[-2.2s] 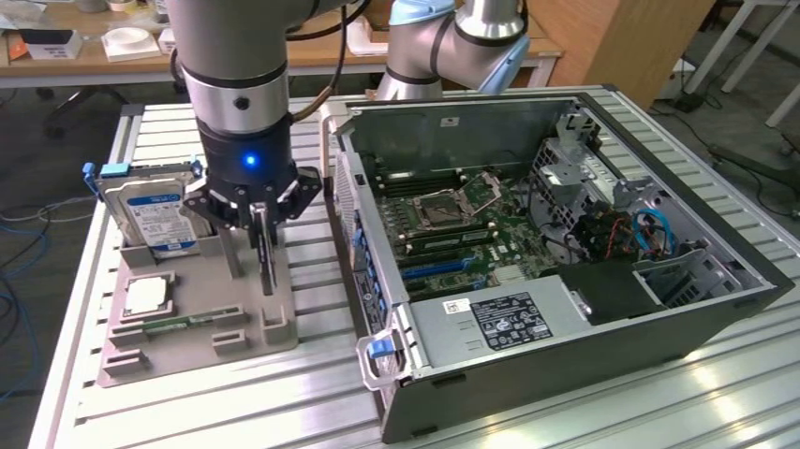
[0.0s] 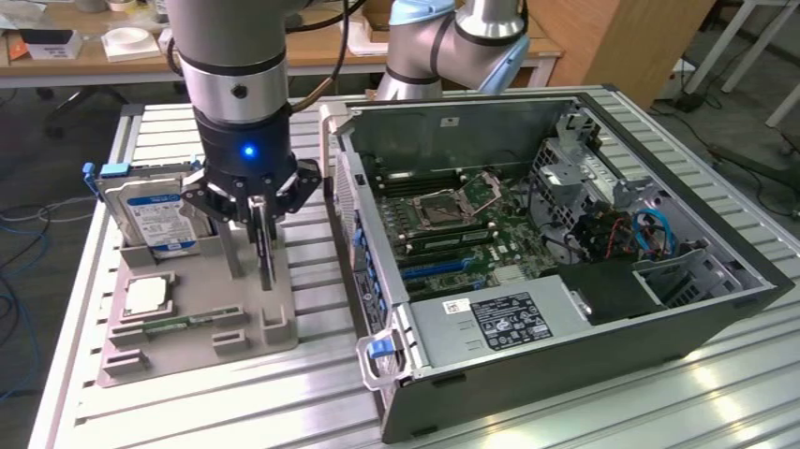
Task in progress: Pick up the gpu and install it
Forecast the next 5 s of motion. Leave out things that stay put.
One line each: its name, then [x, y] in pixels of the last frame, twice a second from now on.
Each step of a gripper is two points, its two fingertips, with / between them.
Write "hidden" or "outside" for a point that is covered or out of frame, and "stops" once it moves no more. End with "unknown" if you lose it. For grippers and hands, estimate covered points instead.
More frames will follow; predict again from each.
graphics card: [264, 239] [263, 238] [263, 236] [262, 235] [262, 233] [262, 231] [262, 229] [261, 226] [260, 224] stops
gripper: [269, 238]/[254, 240] [269, 236]/[253, 238] [269, 234]/[253, 237] [268, 233]/[253, 235] [268, 231]/[252, 233] [268, 229]/[252, 231] [267, 227]/[251, 230] [267, 224]/[251, 227] [266, 222]/[250, 224] stops

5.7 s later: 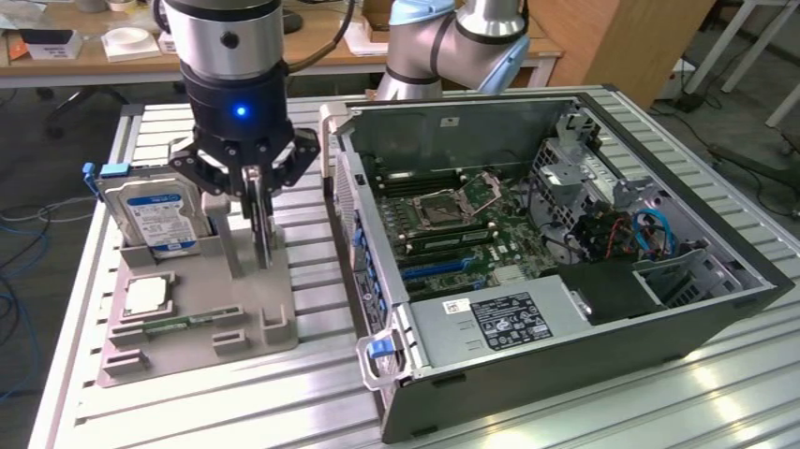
graphics card: [259, 215] [259, 213] [259, 211] [258, 209] [258, 207] [258, 205] [258, 204] [257, 201] [256, 199] stops
gripper: [265, 213]/[249, 215] [265, 211]/[248, 213] [264, 209]/[248, 211] [264, 208]/[248, 210] [264, 206]/[247, 208] [264, 204]/[247, 206] [263, 202]/[247, 204] [263, 200]/[246, 202] [263, 197]/[246, 199] stops

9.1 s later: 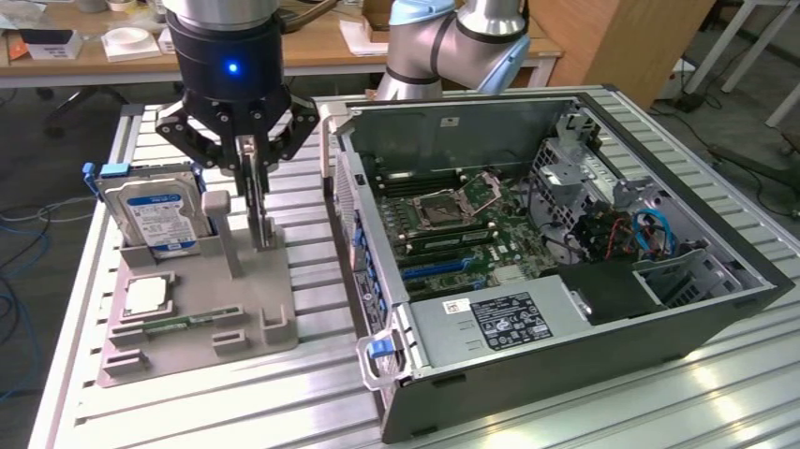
graphics card: [254, 187] [254, 184] [253, 182] [252, 180] [252, 178] [252, 176] [252, 174] [251, 172] stops
gripper: [261, 190]/[244, 192] [261, 188]/[243, 190] [260, 186]/[243, 188] [260, 183]/[242, 185] [260, 182]/[242, 183] [259, 180]/[241, 182] [259, 178]/[241, 180] stops

